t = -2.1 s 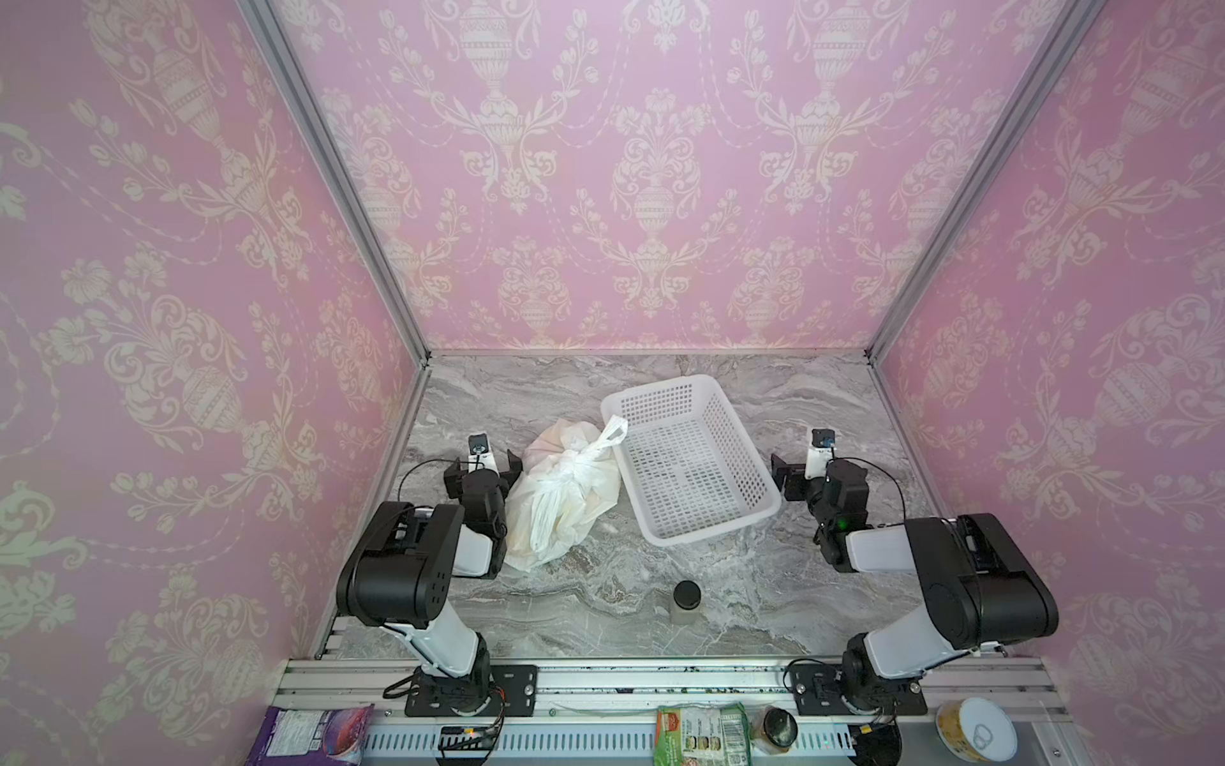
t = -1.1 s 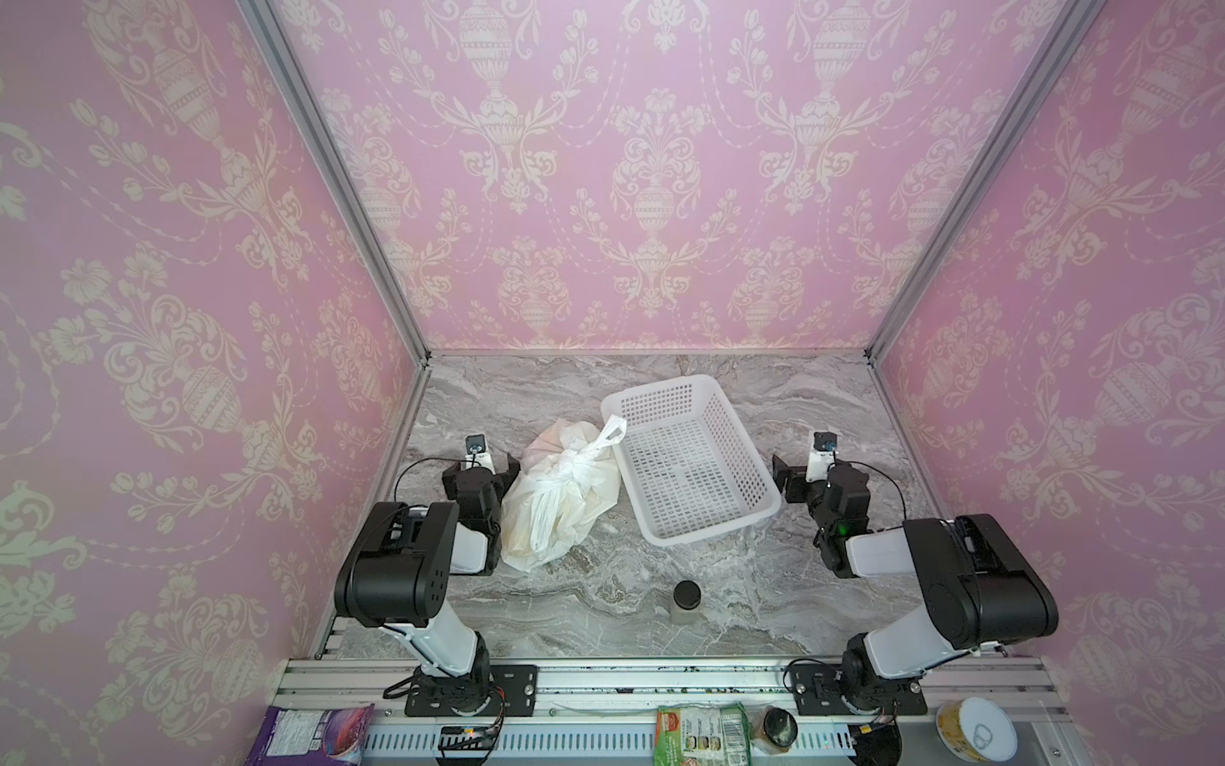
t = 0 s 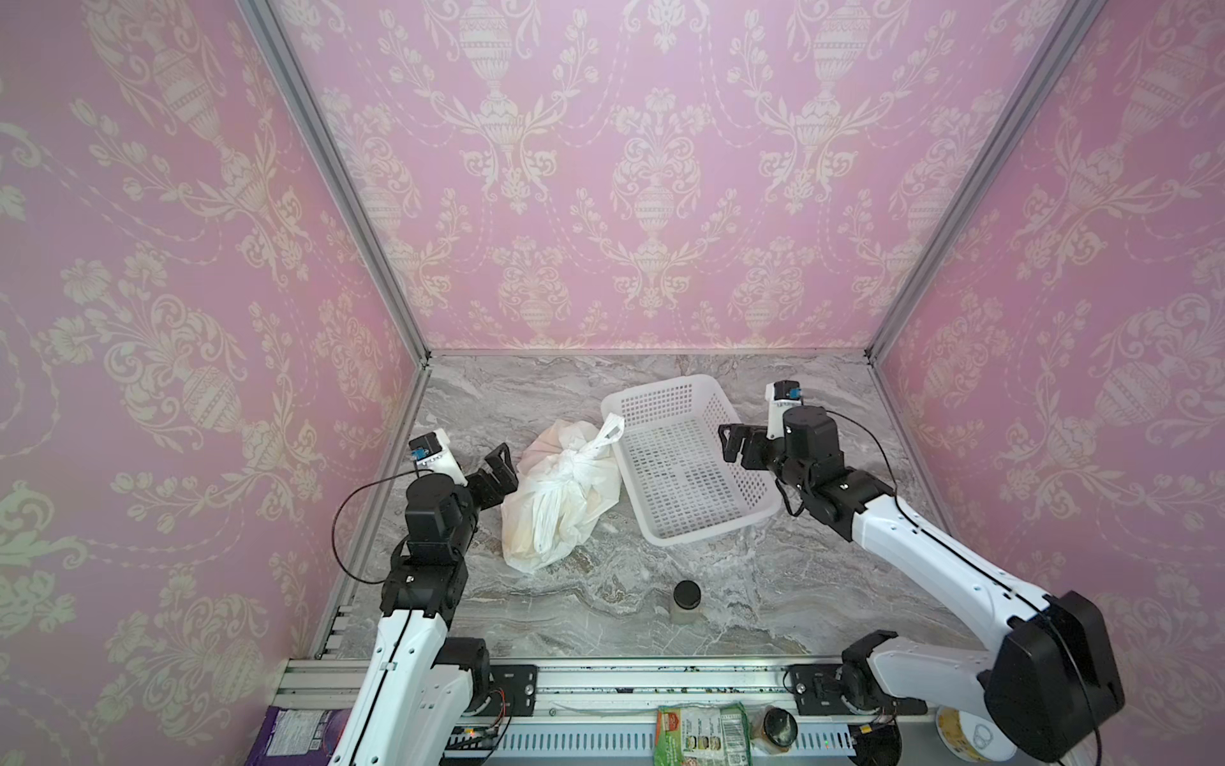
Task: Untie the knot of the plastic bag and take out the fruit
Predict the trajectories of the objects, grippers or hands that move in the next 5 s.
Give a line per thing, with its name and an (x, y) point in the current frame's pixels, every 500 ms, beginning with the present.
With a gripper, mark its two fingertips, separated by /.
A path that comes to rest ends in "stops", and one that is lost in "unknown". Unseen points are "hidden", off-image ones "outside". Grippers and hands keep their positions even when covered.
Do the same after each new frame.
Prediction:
white perforated basket: (689, 458) (698, 456) (735, 448) stops
robot's left gripper: (459, 464)/(505, 446) (459, 454)/(507, 437) (461, 455)/(509, 439) (473, 468)/(519, 452) (489, 463)/(530, 449) (491, 460)/(531, 447) (516, 467)/(555, 459) (541, 471)/(567, 469) (550, 458)/(551, 458) (520, 446)/(521, 446) (499, 453)/(500, 453)
robot's right gripper: (722, 428)/(766, 431) (744, 440)/(784, 444) (777, 440)/(813, 451) (742, 412)/(789, 415) (609, 485)/(642, 451) (575, 478)/(596, 455) (588, 473)/(588, 473) (587, 470)/(588, 470) (605, 468)/(606, 468) (652, 447)/(652, 447) (665, 447)/(665, 447)

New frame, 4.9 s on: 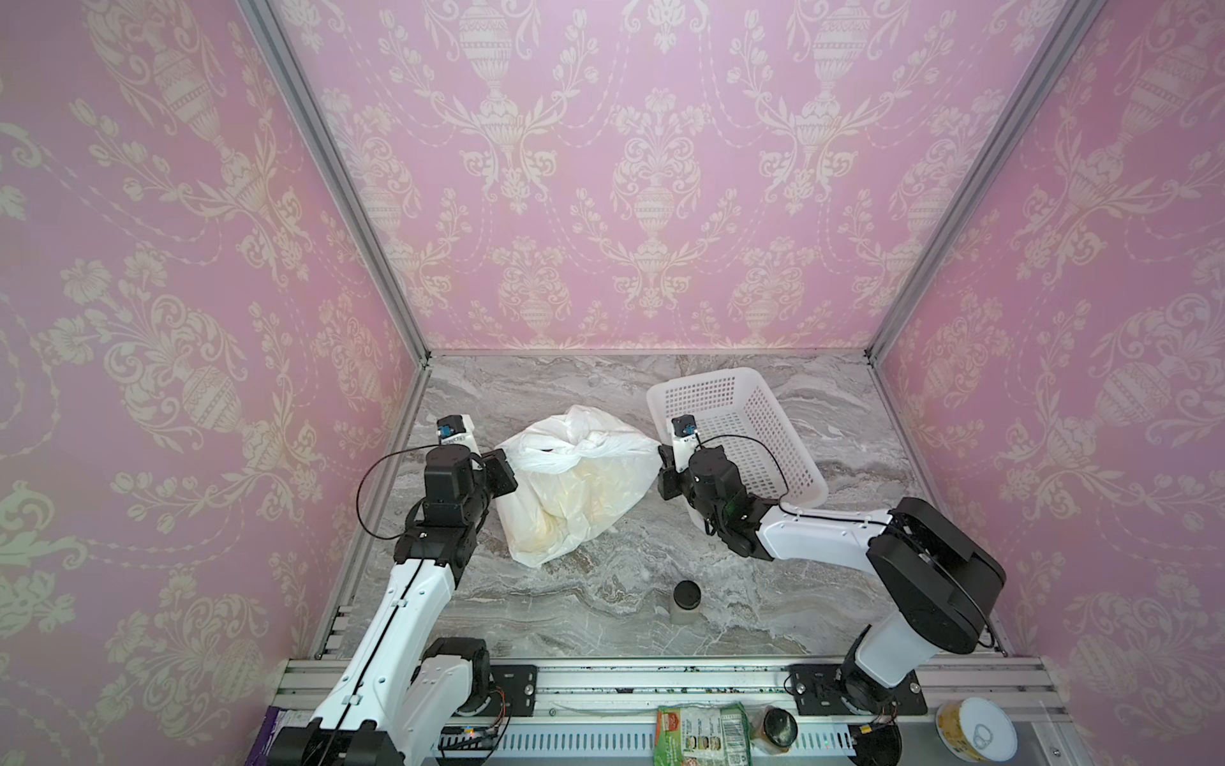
robot's left gripper: (501, 452)/(502, 452) (497, 457)/(498, 456) (501, 452)/(502, 452) (508, 452)/(509, 452) (508, 451)/(508, 451) (481, 452)/(523, 440) (549, 463)/(594, 474) (556, 466)/(590, 475) (567, 445)/(568, 445) (530, 431)/(531, 431) (561, 433)/(562, 433)
robot's right gripper: (661, 447)/(662, 447) (686, 447)/(689, 447) (651, 461)/(686, 445) (614, 438)/(644, 414) (646, 422)/(646, 422) (663, 417)/(663, 417) (657, 421)/(657, 421) (660, 426)/(661, 425) (704, 421)/(705, 421) (733, 434)/(733, 434) (622, 436)/(664, 407)

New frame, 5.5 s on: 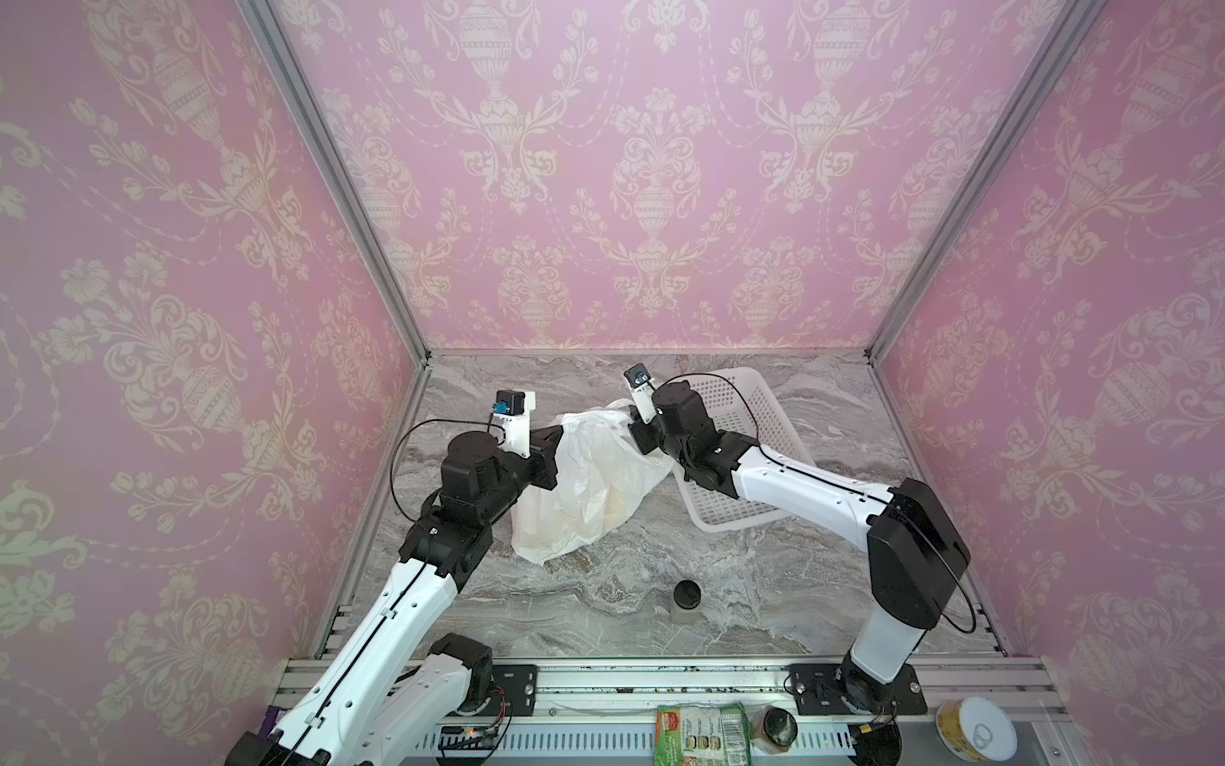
white plastic bag: (586, 479) (588, 471) (574, 385) (582, 400) (578, 404) (578, 404) (582, 428) (580, 441) stops
robot's left gripper: (560, 429)/(561, 429) (537, 413)/(539, 413) (521, 302)/(524, 302) (512, 393)/(552, 387) (526, 379)/(567, 370) (529, 355)/(530, 355) (539, 461)/(540, 461) (517, 494)/(518, 494) stops
robot's right gripper: (631, 407)/(641, 401) (680, 403)/(681, 403) (666, 353)/(666, 353) (643, 378)/(643, 378) (641, 420)/(641, 420) (646, 424)/(647, 424) (625, 403)/(671, 391) (576, 408)/(615, 376) (589, 460)/(619, 422) (612, 484)/(643, 438) (606, 467)/(614, 456)

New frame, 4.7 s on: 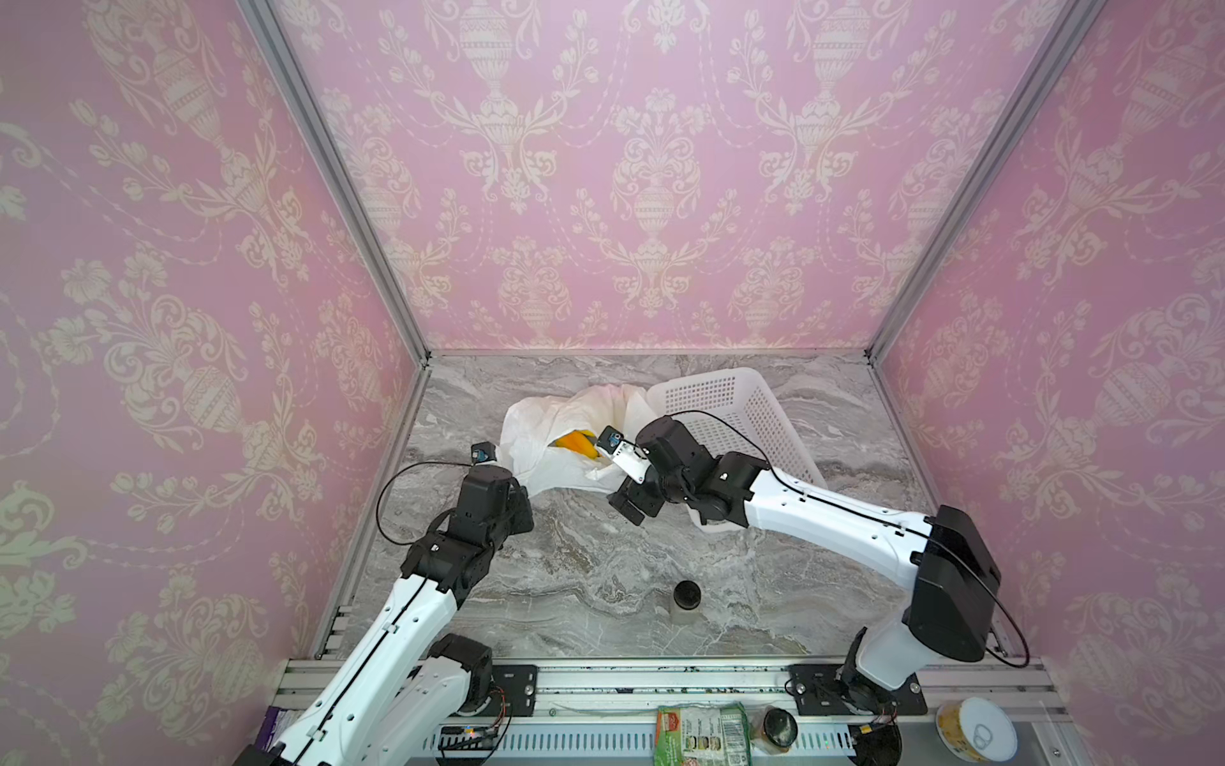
long yellow fruit: (584, 439) (584, 437) (584, 427) (584, 427) hidden hidden hidden (590, 433) (590, 432) (593, 442) (596, 460)
robot's left gripper: (513, 495)/(514, 495) (511, 494)/(511, 494) (483, 482)/(509, 477) (460, 376)/(514, 372) (595, 403)/(623, 433) (566, 392)/(597, 422) (569, 403)/(594, 436) (594, 396)/(594, 397) (595, 400)/(595, 401) (585, 351)/(585, 352) (573, 331)/(573, 332)
robot's right gripper: (609, 497)/(637, 453) (619, 440)/(619, 439) (694, 426)/(695, 426) (690, 427)/(691, 427) (689, 429)/(689, 429) (693, 426)/(694, 426) (692, 427)/(692, 427) (667, 453)/(702, 436) (599, 489)/(623, 451) (593, 504)/(602, 483) (596, 522)/(603, 501)

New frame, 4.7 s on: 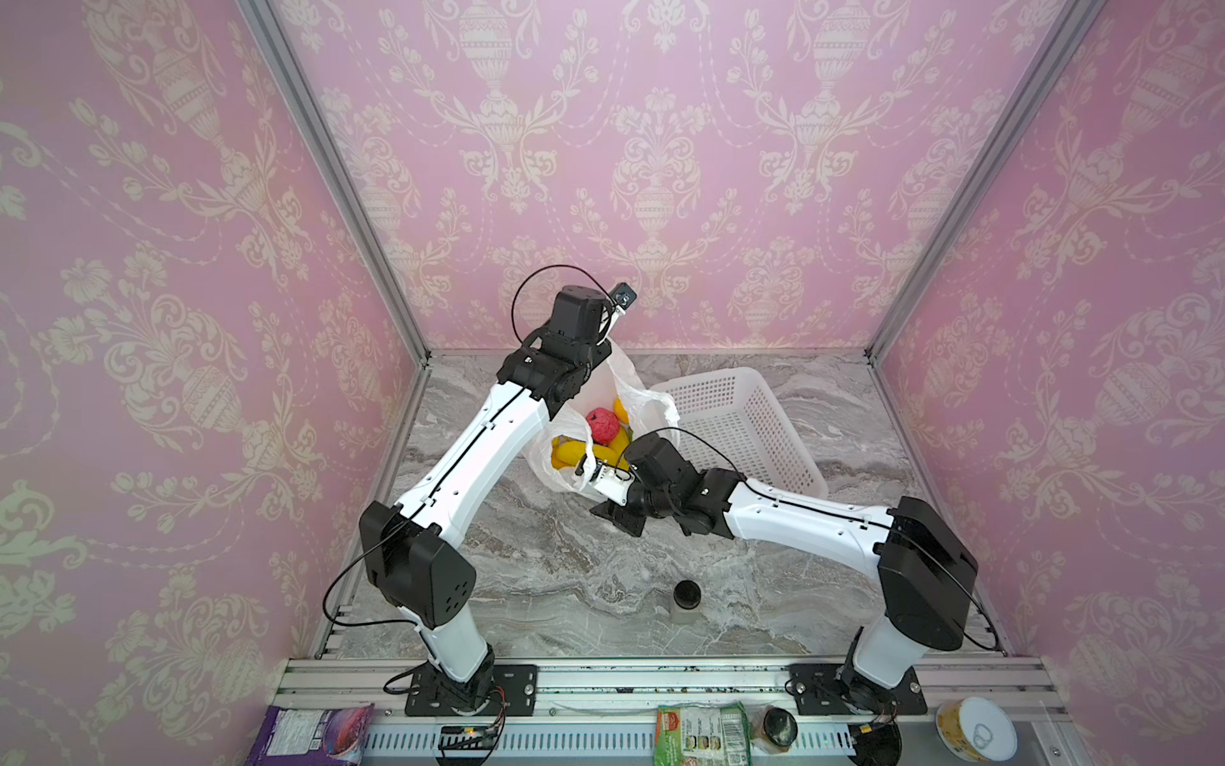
white plastic bag: (593, 421) (597, 454) (599, 444) (588, 440) stops
long yellow fruit: (618, 446) (620, 457) (613, 444) (609, 452) (613, 454) (614, 458) (614, 458) (614, 458) (611, 461) (604, 465) (601, 465)
long orange fruit: (572, 454) (578, 470) hidden (570, 467) (570, 474) (572, 477) (570, 477) (566, 475) stops
red apple: (601, 425) (601, 438) (594, 440) (587, 436) (586, 435) (588, 440) (588, 440) (587, 439) (586, 436) (582, 435) (571, 436)
robot's left gripper: (575, 322)/(576, 323) (582, 367)/(583, 368) (551, 368)/(592, 394) (457, 446)/(521, 442) (517, 473)/(572, 479) (542, 494)/(544, 495) (517, 492)/(570, 497) (526, 520)/(577, 524) (545, 510)/(550, 510) (536, 482)/(538, 482) (527, 477)/(528, 477)
robot's right gripper: (592, 512)/(598, 494) (611, 520)/(618, 503) (607, 491)/(625, 470) (590, 480)/(621, 457) (574, 497)/(613, 469) (595, 478)/(633, 459) (587, 484)/(628, 462) (567, 489)/(608, 466) (562, 480)/(603, 459) (591, 485)/(631, 468) (589, 487)/(630, 469)

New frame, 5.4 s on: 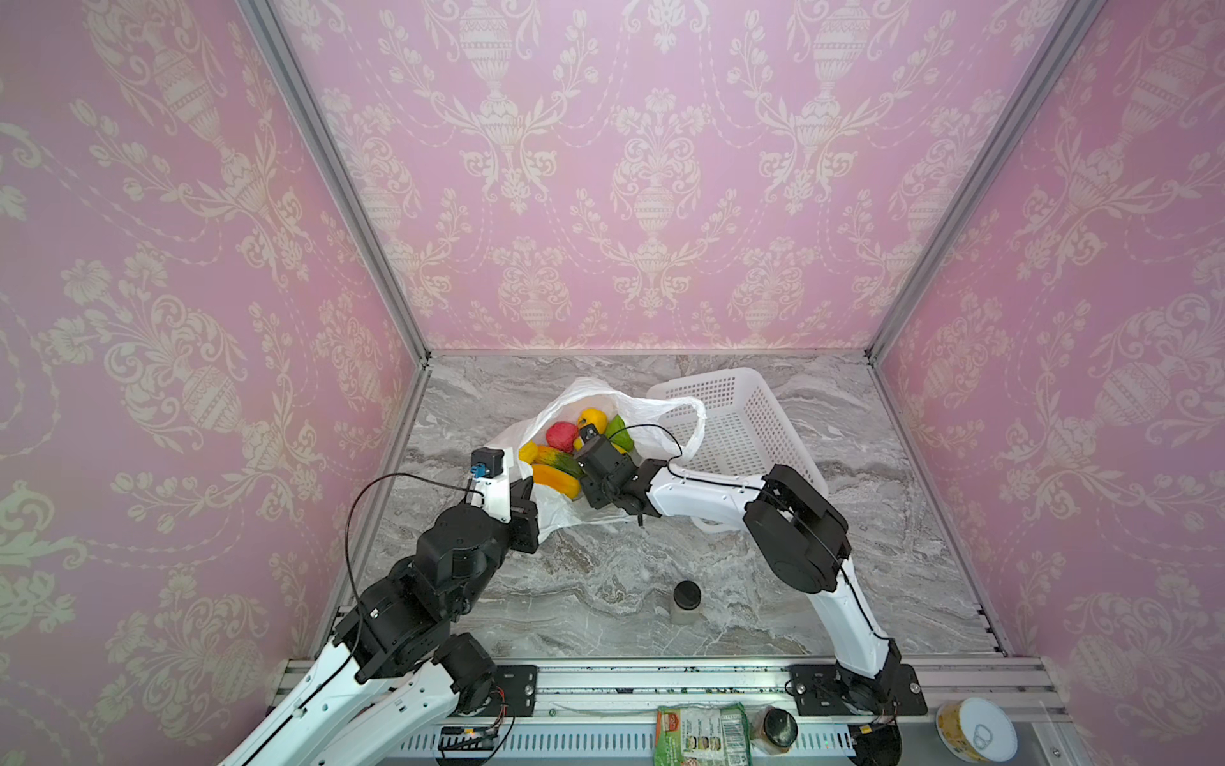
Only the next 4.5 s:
long yellow fruit: (599, 465) (602, 466) (628, 475) (755, 440) (745, 449) (737, 450) (731, 435) stops
robot's right gripper: (588, 481)/(615, 468) (592, 479)/(606, 468) (619, 487)/(632, 476) (757, 439)/(774, 437) (743, 461)/(757, 462) (732, 444)/(746, 445) (726, 432)/(763, 436) (728, 423)/(772, 424) (672, 462)/(713, 434) (587, 517)/(617, 478)

